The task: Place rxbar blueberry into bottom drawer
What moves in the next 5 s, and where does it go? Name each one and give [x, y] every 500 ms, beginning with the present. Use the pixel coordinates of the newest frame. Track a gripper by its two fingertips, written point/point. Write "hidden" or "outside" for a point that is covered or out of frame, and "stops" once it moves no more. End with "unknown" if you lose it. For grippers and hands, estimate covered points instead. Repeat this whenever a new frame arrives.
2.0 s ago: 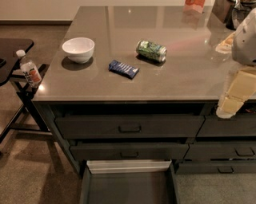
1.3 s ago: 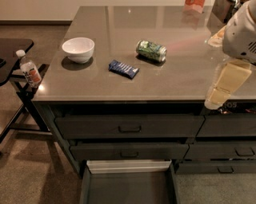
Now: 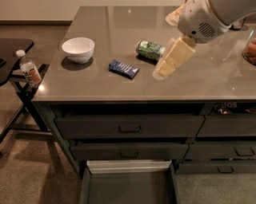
robot gripper with yellow fingers: [158, 77]/[168, 20] [154, 77]/[164, 21] [145, 79]/[157, 29] [134, 82]/[148, 39] [122, 85]/[138, 49] [117, 82]/[135, 48] [114, 81]/[132, 50] [113, 82]/[131, 51] [113, 83]/[131, 53] [114, 84]/[131, 55] [116, 81]/[129, 61]

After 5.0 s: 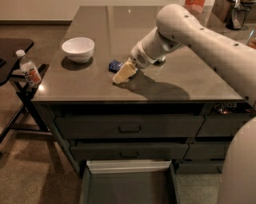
blue RXBAR blueberry bar: [124, 69] [124, 69] [123, 70] [125, 69] [132, 68] [139, 73] [147, 85] [153, 103] [149, 117] [146, 132] [142, 149]
robot gripper with yellow fingers: [116, 81]/[129, 61] [117, 78]/[127, 63] [120, 74]/[125, 66] [122, 74]/[127, 65] [128, 73]/[134, 64] [137, 79]/[142, 67] [145, 92]/[151, 77] [151, 112]/[157, 96] [147, 127]/[153, 110] [143, 141]/[149, 124] [141, 159]/[147, 142]

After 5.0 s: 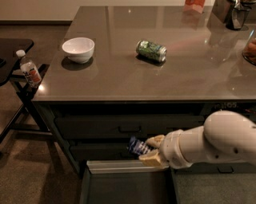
blue RXBAR blueberry bar: [142, 149] [143, 155] [144, 157] [142, 160] [145, 164] [149, 166] [152, 167] [152, 163] [150, 165] [146, 171] [144, 175]
robot gripper with yellow fingers: [141, 159]/[147, 142] [141, 164]/[147, 148] [142, 165]/[149, 150] [140, 167]/[147, 154] [143, 171]/[150, 158] [146, 173]/[153, 161] [149, 173]/[156, 163] [150, 169]/[156, 160] [148, 171]/[154, 161] [145, 178]/[151, 168] [143, 181]/[149, 172]

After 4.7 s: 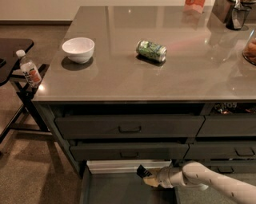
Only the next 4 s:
blue RXBAR blueberry bar: [145, 173] [144, 176] [141, 179] [138, 182] [136, 184] [134, 188] [133, 189] [133, 191] [131, 198]
robot gripper with yellow fingers: [144, 180]/[150, 170] [143, 182]/[148, 173] [140, 185]/[145, 176] [137, 188]/[142, 179] [134, 191]/[139, 181] [133, 194]/[137, 184] [133, 195]/[136, 185] [132, 197]/[136, 185] [131, 202]/[135, 186]

